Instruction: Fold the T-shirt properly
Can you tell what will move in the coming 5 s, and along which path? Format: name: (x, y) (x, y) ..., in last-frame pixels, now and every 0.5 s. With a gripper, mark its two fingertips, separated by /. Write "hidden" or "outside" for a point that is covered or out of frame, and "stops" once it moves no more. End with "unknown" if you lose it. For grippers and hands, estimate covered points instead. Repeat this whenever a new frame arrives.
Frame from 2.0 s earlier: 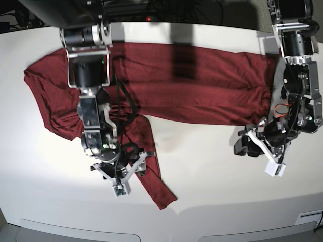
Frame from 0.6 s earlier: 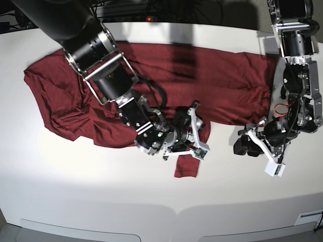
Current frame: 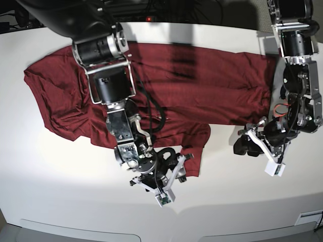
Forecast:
robot's left gripper: (246, 152)/(234, 150) (246, 151)/(234, 148) (246, 151)/(234, 148) (246, 153)/(234, 151) (231, 166)/(218, 160) (223, 155)/(208, 148) (206, 160)/(186, 153) (212, 156)/(201, 153) (209, 155)/(208, 155) (209, 154)/(208, 154) (214, 159)/(213, 159)
robot's right gripper: (198, 182)/(184, 188) (183, 159)/(170, 164) (199, 152)/(188, 159) (219, 142)/(210, 152) (187, 201)/(173, 207) (104, 176)/(91, 181) (91, 169)/(79, 174) (109, 162)/(97, 168) (128, 151)/(116, 155) (133, 141)/(125, 144) (130, 146)/(129, 146)

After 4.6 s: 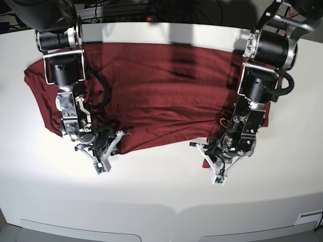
dark red long-sleeved T-shirt: (148, 93) (149, 94) (149, 95) (149, 95) (149, 90) (149, 86) stops
robot's left gripper: (209, 154)/(208, 154) (216, 168)/(215, 167) (228, 173)/(227, 173) (249, 172)/(247, 172) (246, 144)/(244, 144) (242, 123)/(240, 122) (240, 110)/(239, 109) (248, 105)/(247, 104) (259, 110)/(257, 110) stops
robot's right gripper: (132, 140)/(130, 140) (130, 147)/(130, 148) (119, 159)/(119, 159) (100, 155)/(100, 155) (80, 143)/(79, 143) (57, 124)/(56, 125) (37, 100)/(37, 100) (41, 83)/(40, 83) (46, 84)/(45, 84) (100, 103)/(88, 111) (134, 100)/(123, 109)

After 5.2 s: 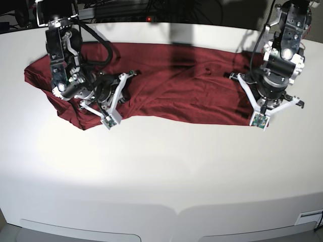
dark red long-sleeved T-shirt: (148, 83) (148, 83) (148, 79) (148, 77) (149, 76) (150, 76) (152, 77) (159, 78) (164, 79) (162, 79) (159, 79)
robot's left gripper: (256, 110)/(255, 110) (256, 110)/(255, 110) (257, 109)/(255, 109) (255, 99)/(253, 98) (231, 91)/(229, 91) (236, 82)/(234, 82) (240, 85)/(239, 85) (262, 90)/(261, 90) (260, 90)/(259, 90) (260, 90)/(259, 90) (261, 109)/(260, 109)
robot's right gripper: (130, 101)/(130, 101) (120, 109)/(119, 110) (76, 95)/(75, 95) (76, 98)/(75, 98) (69, 100)/(69, 100) (58, 97)/(58, 97) (53, 67)/(50, 69) (59, 107)/(55, 108) (103, 114)/(100, 114) (61, 115)/(59, 115) (61, 121)/(59, 121)

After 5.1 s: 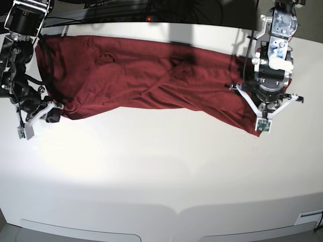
dark red long-sleeved T-shirt: (159, 79) (159, 79) (159, 79) (160, 79) (168, 84) (176, 92) (178, 94) (179, 94) (179, 95) stops
robot's left gripper: (262, 113)/(260, 113) (273, 112)/(256, 108) (248, 120)/(228, 115) (246, 121)/(228, 116) (251, 118)/(235, 115) (269, 119)/(252, 117) (276, 118)/(260, 117) (279, 123)/(263, 121) (286, 135)/(268, 133) (283, 135)/(265, 133) (274, 117)/(256, 114)
robot's right gripper: (61, 125)/(59, 126) (61, 129)/(58, 130) (67, 129)/(65, 129) (84, 114)/(82, 115) (97, 109)/(94, 110) (105, 123)/(103, 124) (97, 127)/(95, 127) (97, 136)/(95, 136) (97, 134)/(95, 135) (105, 142)/(99, 145) (134, 106)/(128, 110)

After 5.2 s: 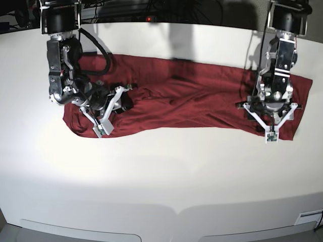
dark red long-sleeved T-shirt: (183, 97) (183, 115) (182, 119) (182, 119) (180, 119) (178, 119) stops
robot's left gripper: (271, 115)/(254, 113) (263, 126)/(246, 126) (264, 142)/(246, 141) (270, 153)/(249, 151) (278, 154)/(257, 151) (290, 157)/(269, 152) (308, 159)/(290, 158) (296, 131)/(282, 132) (303, 121)/(292, 124) (306, 126)/(293, 129) (289, 122)/(276, 124)
robot's right gripper: (134, 107)/(128, 111) (126, 135)/(120, 138) (127, 156)/(121, 160) (127, 158)/(121, 161) (121, 159)/(115, 162) (113, 159)/(107, 162) (122, 134)/(116, 140) (138, 91)/(131, 99) (147, 71)/(140, 80) stops

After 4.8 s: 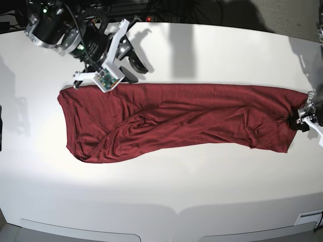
dark red long-sleeved T-shirt: (178, 119) (177, 119) (177, 119) (176, 119) (173, 119) (170, 120) (159, 120) (147, 120) (141, 120) (137, 120) (133, 120)
robot's left gripper: (299, 122)/(286, 124) (288, 117)/(276, 120) (292, 119)/(281, 123) (282, 122)/(271, 127) (276, 127)/(273, 128) (260, 125)/(259, 126) (257, 143)/(256, 143) (204, 130)/(203, 130) (167, 128)/(167, 128) (147, 129)/(144, 131) (145, 128)/(141, 130)
robot's right gripper: (149, 70)/(141, 79) (147, 68)/(140, 77) (150, 67)/(143, 76) (150, 66)/(143, 76) (150, 67)/(143, 76) (149, 66)/(142, 75) (146, 74)/(140, 81) (149, 91)/(143, 98) (148, 92)/(142, 99) (148, 92)/(142, 99) (148, 95)/(142, 102)

